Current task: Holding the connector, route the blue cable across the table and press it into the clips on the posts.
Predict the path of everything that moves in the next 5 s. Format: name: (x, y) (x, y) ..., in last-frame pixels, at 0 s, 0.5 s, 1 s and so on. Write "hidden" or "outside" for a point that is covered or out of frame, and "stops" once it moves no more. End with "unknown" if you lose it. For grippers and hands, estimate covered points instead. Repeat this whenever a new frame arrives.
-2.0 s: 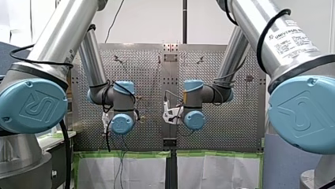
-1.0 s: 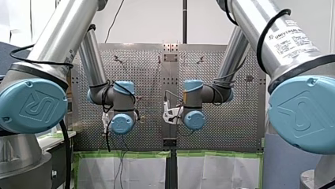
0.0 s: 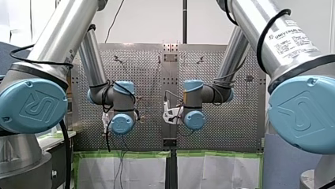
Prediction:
robot's left gripper: (136, 114) (136, 114) (136, 114) (136, 114) (136, 114) (136, 114) (137, 110) (137, 110) (137, 110) (136, 112) (137, 101)
robot's right gripper: (179, 113) (179, 113) (179, 113) (179, 113) (179, 113) (179, 113) (179, 113) (179, 113) (180, 126) (180, 127) (167, 104)

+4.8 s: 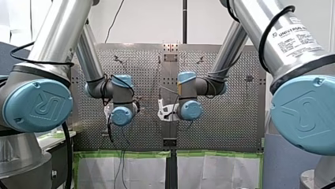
blue cable with connector: (126, 144) (125, 138) (120, 132) (113, 127) (109, 122) (108, 120) (106, 118) stops
robot's left gripper: (138, 106) (133, 94) (126, 83) (116, 72) (113, 58) (113, 62) (107, 60) (104, 59) (102, 59) (108, 62) (109, 62)
robot's right gripper: (172, 114) (162, 94) (158, 86) (152, 79) (150, 74) (147, 68) (141, 62) stops

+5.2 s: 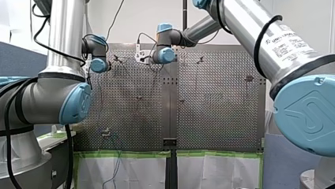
robot's left gripper: (110, 66) (109, 67) (106, 68) (107, 69) (109, 68) (112, 61) (120, 54) (126, 55) (128, 58) (130, 61) (129, 61)

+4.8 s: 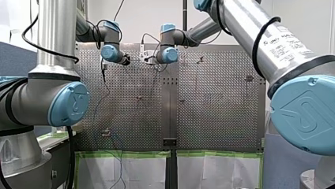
blue cable with connector: (103, 113) (103, 113) (104, 113) (107, 114) (110, 115) (113, 116) stops
robot's left gripper: (130, 61) (128, 62) (128, 71) (126, 82) (128, 96) (130, 100) stops
robot's right gripper: (147, 62) (147, 62) (148, 69) (150, 80) (153, 89) (155, 101) (155, 96) (156, 98) (158, 99) (160, 102) (162, 101)

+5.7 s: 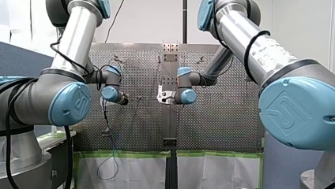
robot's left gripper: (127, 101) (128, 99) (128, 97) (132, 95) (141, 97) (152, 98) (156, 101) (149, 102) (152, 100) (150, 101) (149, 101)

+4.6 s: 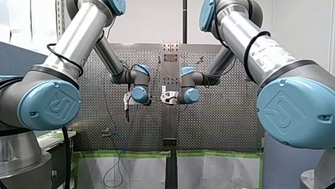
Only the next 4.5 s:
blue cable with connector: (118, 116) (117, 116) (117, 115) (118, 113) (119, 108) (120, 104) (121, 100) (121, 98) stops
robot's left gripper: (150, 101) (149, 101) (149, 101) (150, 94) (149, 85) (152, 73) (157, 61) (153, 62) (153, 60) (156, 58)
robot's right gripper: (167, 102) (168, 102) (168, 101) (173, 93) (175, 83) (174, 77) (175, 61) (175, 49) (176, 58) (178, 60)

